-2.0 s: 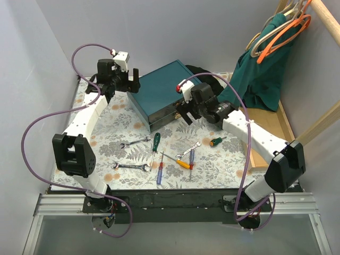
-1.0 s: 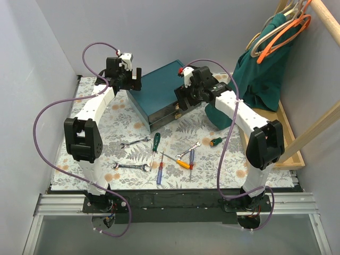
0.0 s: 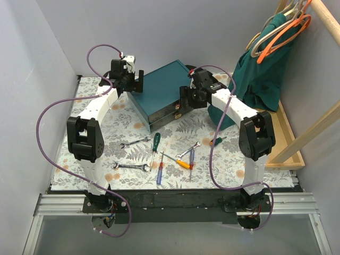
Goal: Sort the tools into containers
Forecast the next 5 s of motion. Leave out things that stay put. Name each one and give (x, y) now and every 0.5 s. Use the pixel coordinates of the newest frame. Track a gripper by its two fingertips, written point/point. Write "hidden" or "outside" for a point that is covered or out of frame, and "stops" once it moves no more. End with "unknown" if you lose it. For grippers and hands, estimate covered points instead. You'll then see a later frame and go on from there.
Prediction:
upper clear drawer: (167, 96) (167, 96) (167, 96) (167, 96) (167, 96) (167, 96) (172, 102) stops
robot's left gripper: (125, 86)/(143, 88) (127, 86)/(145, 87) (142, 90)/(160, 92) (141, 90)/(159, 92) (141, 90)/(159, 93) (141, 90)/(159, 93) (141, 90)/(159, 92) (143, 86)/(161, 88) (140, 74)/(158, 77) (136, 75)/(155, 79) (137, 78)/(156, 81)
robot's right gripper: (180, 108)/(194, 107) (184, 108)/(198, 110) (184, 106)/(197, 110) (178, 107)/(191, 111) (177, 105)/(190, 108) (180, 104)/(193, 108) (197, 116)/(211, 119) (197, 122)/(208, 119) (213, 147)/(213, 134) (217, 151)/(214, 139) (209, 131)/(208, 124)

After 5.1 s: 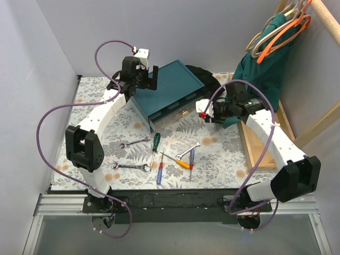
stubby green screwdriver with orange cap: hidden (192, 96) (188, 93) (188, 102) (187, 107) (183, 111) stops
long green-handled screwdriver: (155, 149) (155, 149) (155, 149) (155, 149) (155, 149) (155, 149) (155, 149) (155, 149) (153, 150) (149, 148) (147, 141)
robot's left gripper: (137, 79)/(156, 82) (137, 79)/(155, 82) (137, 81)/(155, 84) (137, 81)/(155, 84) (136, 81)/(154, 83) (130, 115)/(145, 116) (140, 137)/(154, 140) (144, 143)/(157, 145) (150, 145)/(156, 145) (149, 150)/(153, 150) (148, 135)/(151, 138)
robot's right gripper: (205, 120)/(205, 112) (186, 98)/(188, 92) (183, 96)/(185, 90) (183, 106)/(185, 100) (183, 106)/(186, 93) (186, 97)/(193, 83) (190, 98)/(199, 87) (194, 99)/(204, 89) (196, 103)/(207, 93) (196, 101)/(207, 91) (191, 97)/(201, 87)

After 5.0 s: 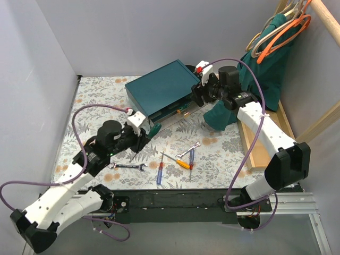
long green-handled screwdriver: (147, 141) (166, 103) (174, 100) (171, 110) hidden (171, 110) hidden hidden (171, 110) stops
blue and red screwdriver: (160, 170) (160, 170) (160, 170) (160, 170) (160, 170) (161, 170) (164, 160) (165, 138) (172, 108) (173, 113) (172, 119)
robot's left gripper: (148, 135)/(151, 138) (168, 100)/(172, 103) (174, 88)/(182, 97) (144, 69)/(163, 76) (112, 86)/(133, 85) (97, 87)/(118, 83) (95, 89)/(115, 85) (95, 83)/(116, 79) (96, 79)/(117, 76) (98, 79)/(118, 77) (102, 79)/(121, 76)
robot's right gripper: (191, 97)/(201, 87) (194, 97)/(204, 88) (199, 98)/(210, 89) (183, 116)/(187, 102) (166, 152)/(157, 142) (163, 168)/(154, 164) (163, 174)/(161, 173) (163, 141)/(163, 141) (169, 106)/(169, 106) (172, 111)/(169, 102) (188, 132)/(184, 123)

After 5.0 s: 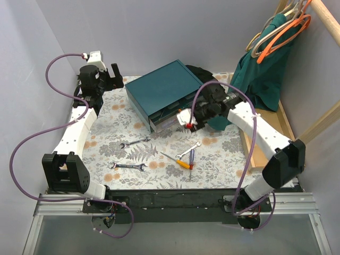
blue and red screwdriver: (191, 164) (191, 164) (191, 165) (200, 159) (180, 113) (177, 112) (176, 116) stops
orange-handled screwdriver: (176, 160) (176, 160) (176, 160) (169, 157) stops
robot's left gripper: (102, 79)/(121, 76) (104, 84)/(123, 81) (103, 85)/(122, 82) (105, 84)/(123, 82) (106, 84)/(124, 81) (108, 83)/(126, 80) (108, 84)/(126, 80) (110, 92)/(128, 88) (110, 96)/(127, 92) stops
robot's right gripper: (186, 128)/(182, 119) (197, 156)/(191, 150) (195, 158)/(190, 155) (206, 152)/(204, 151) (188, 105)/(188, 103) (188, 102)/(186, 95) (187, 119)/(189, 109) (174, 150)/(175, 141) (170, 156)/(171, 150) (170, 155)/(172, 149) (163, 155)/(166, 148)

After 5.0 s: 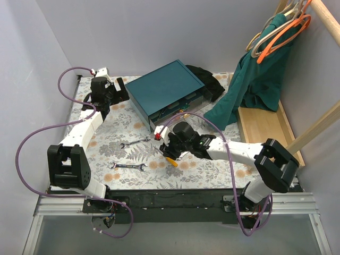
orange-handled screwdriver: (166, 157) (168, 156) (175, 142) (173, 98) (174, 103) (176, 107) (175, 107) (174, 107) (175, 106) stops
robot's left gripper: (110, 98)/(127, 93) (108, 98)/(126, 93) (110, 93)/(127, 89) (112, 86)/(130, 84) (113, 85)/(131, 84) (130, 80)/(146, 80) (151, 87)/(164, 91) (150, 96)/(163, 102) (152, 99)/(165, 105) (150, 84)/(162, 90) (158, 90)/(158, 91)
robot's right gripper: (163, 154)/(166, 147) (166, 159)/(166, 158) (177, 135)/(177, 135) (178, 95)/(178, 95) (179, 105)/(178, 98) (184, 102)/(187, 94) (189, 108)/(191, 103) (193, 109)/(195, 105) (194, 100)/(196, 95) (200, 101)/(200, 101) (197, 109)/(197, 109)

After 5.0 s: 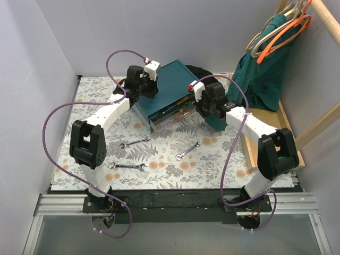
upper clear drawer: (174, 104) (168, 97) stops
lower clear drawer: (167, 106) (167, 106) (167, 106) (167, 106) (167, 106) (171, 111) (177, 119) stops
robot's left gripper: (158, 90)/(158, 91) (158, 94)/(158, 94) (158, 94)/(158, 94) (157, 96)/(158, 96) (155, 98)/(156, 98) (155, 98)/(156, 98) (155, 98)/(157, 98) (117, 94)/(128, 101) (119, 140)/(122, 146) (119, 136)/(122, 142) (120, 139)/(122, 144)
robot's right gripper: (197, 109)/(197, 109) (188, 102)/(188, 102) (189, 114)/(192, 109) (188, 137)/(186, 126) (182, 125)/(180, 115) (180, 121)/(178, 114) (189, 131)/(187, 126) (192, 130)/(190, 119) (185, 125)/(187, 114) (179, 127)/(181, 116) (174, 126)/(176, 116)

